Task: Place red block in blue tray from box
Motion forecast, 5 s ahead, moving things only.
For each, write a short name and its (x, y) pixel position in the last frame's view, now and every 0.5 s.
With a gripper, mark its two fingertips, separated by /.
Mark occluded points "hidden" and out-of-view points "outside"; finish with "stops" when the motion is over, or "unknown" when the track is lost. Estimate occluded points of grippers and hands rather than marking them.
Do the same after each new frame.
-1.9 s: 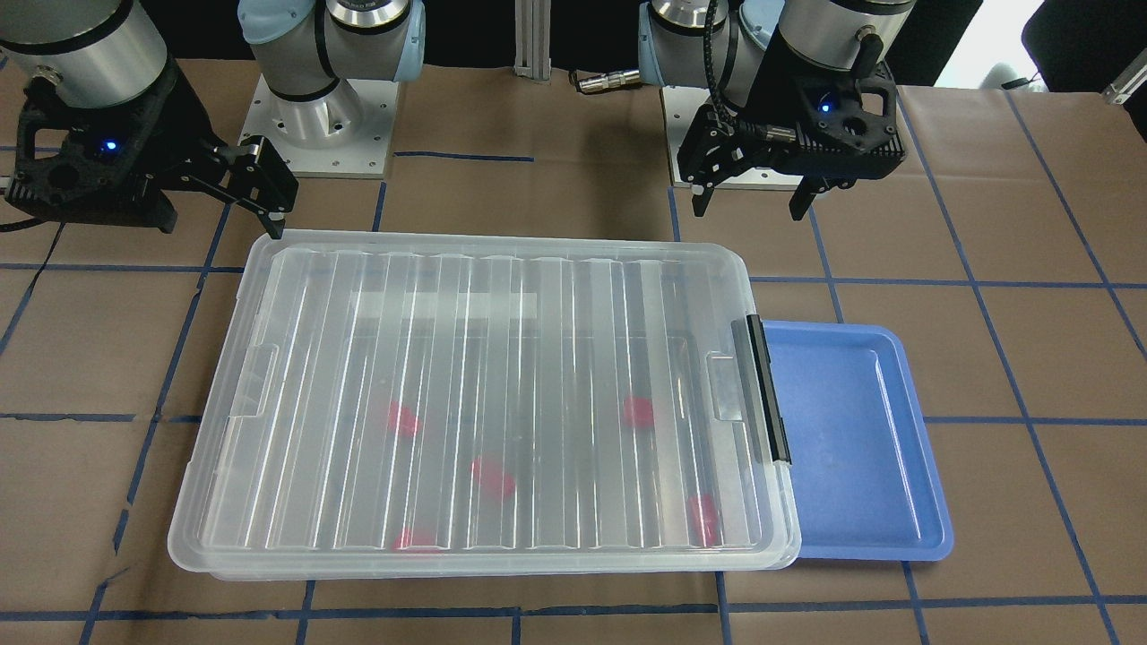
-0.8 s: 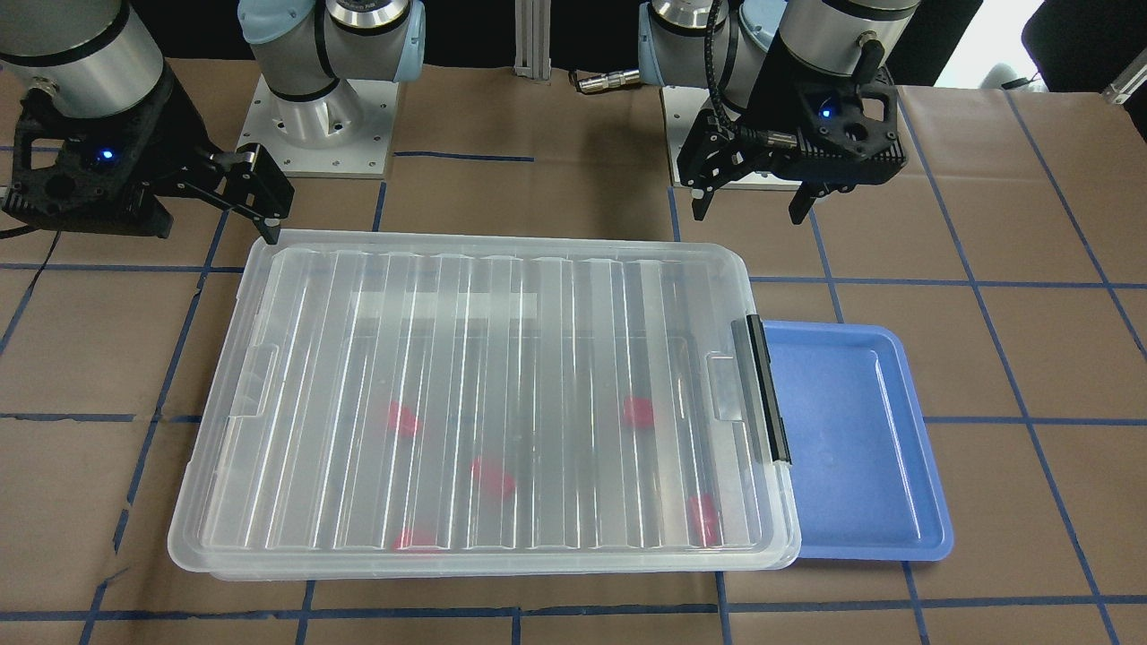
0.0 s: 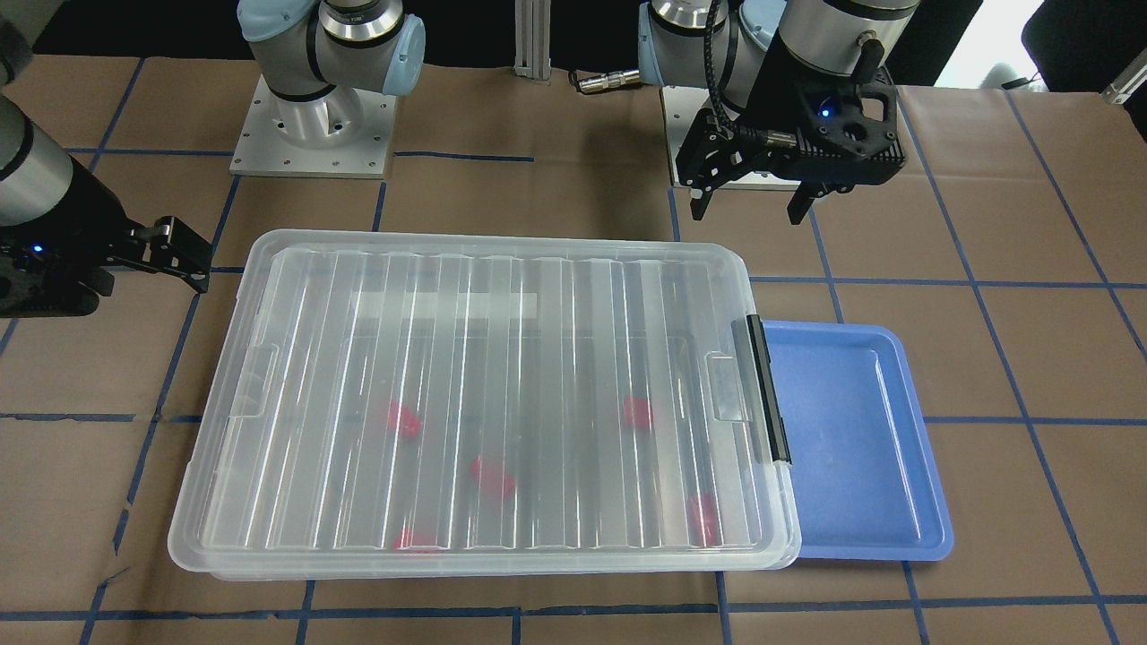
clear ribbed plastic lid: (487, 400) (487, 400) (482, 400) (463, 402) (425, 402) (376, 401) (332, 399) (305, 399) (278, 398) (265, 398) (265, 398)
robot's right gripper: (206, 283)/(118, 284) (251, 314)/(175, 318) (265, 325)/(191, 331) (233, 337)/(154, 340) (209, 337)/(126, 337) (156, 336)/(71, 336) (94, 327)/(5, 326) (48, 320)/outside (8, 305)/outside (56, 255)/outside (235, 203)/(141, 191)

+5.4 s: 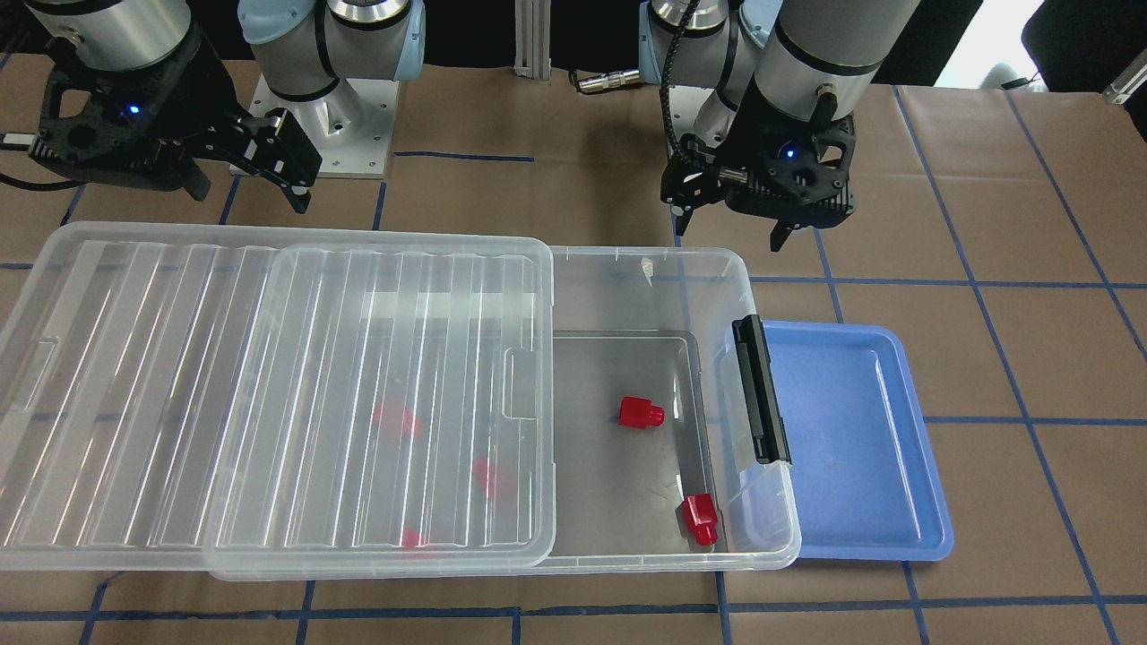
red block: (640, 414) (640, 414) (640, 414) (640, 414) (640, 414) (640, 414) (650, 409) (695, 385) (740, 362) (774, 364) (796, 389)
robot's left gripper: (766, 245)/(681, 230) (710, 303)/(641, 261) (683, 357)/(644, 297) (672, 399)/(647, 339) (665, 427)/(644, 369) (653, 437)/(640, 381) (644, 428)/(637, 389) (648, 421)/(644, 398) (716, 382)/(706, 357) (856, 370)/(840, 345) (880, 405)/(871, 380)

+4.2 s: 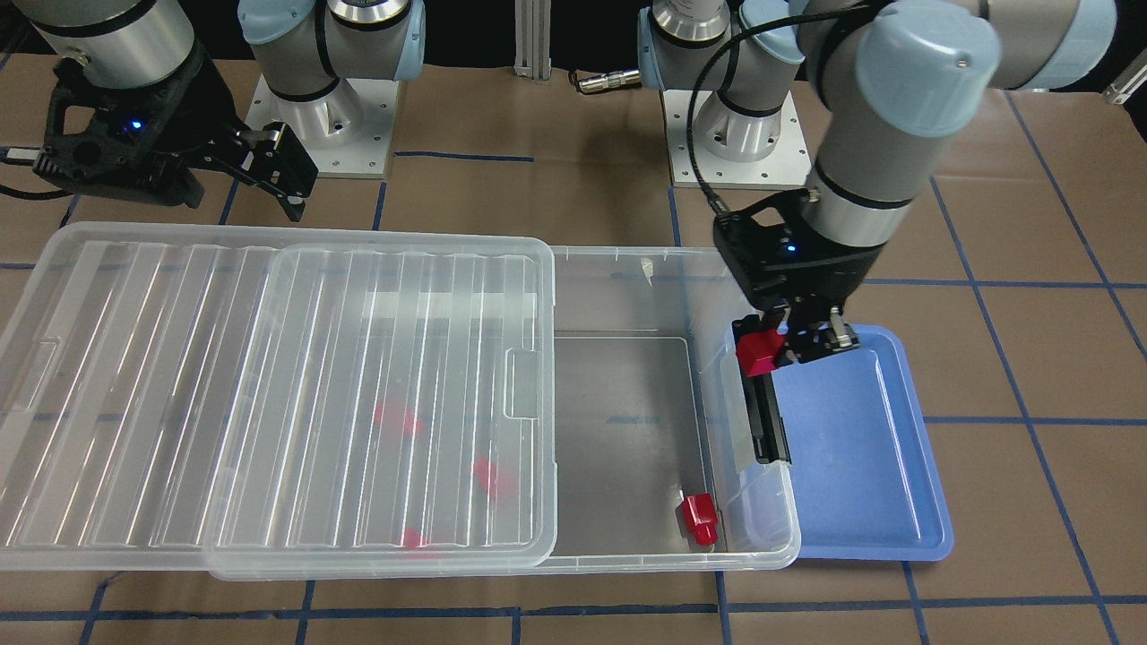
clear ribbed plastic lid: (265, 398) (266, 398) (268, 398) (269, 398) (269, 398) (270, 398) (271, 398) (271, 398) (271, 398) (295, 401) (339, 408)
red block: (762, 351) (785, 376) (807, 400) (830, 425) stops
robot's left gripper: (778, 363)/(763, 338) (891, 387)/(877, 361) (859, 422)/(852, 397) (840, 435)/(834, 411) (853, 447)/(836, 393) (861, 377)/(819, 310) (850, 284)/(774, 233) (818, 236)/(727, 217) (815, 217)/(725, 213) stops
robot's right gripper: (295, 213)/(203, 200) (294, 213)/(202, 200) (255, 216)/(159, 206) (41, 229)/outside outside outside outside outside outside (57, 300)/outside (94, 308)/(20, 294)

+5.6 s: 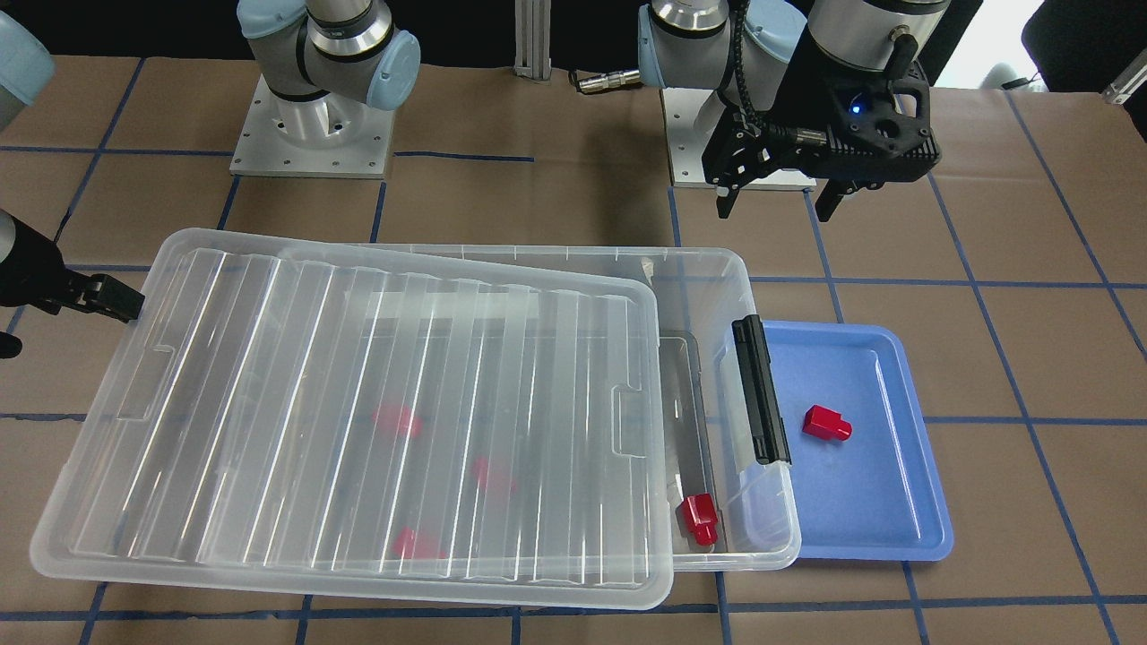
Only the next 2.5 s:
clear ribbed plastic lid: (378, 421) (410, 425) (443, 428) (475, 432) stops
robot's right gripper: (137, 319)/(62, 306) (173, 327)/(100, 316) (217, 332)/(145, 322) (232, 333)/(158, 323) (172, 282)/(83, 270) (219, 220)/(125, 204)

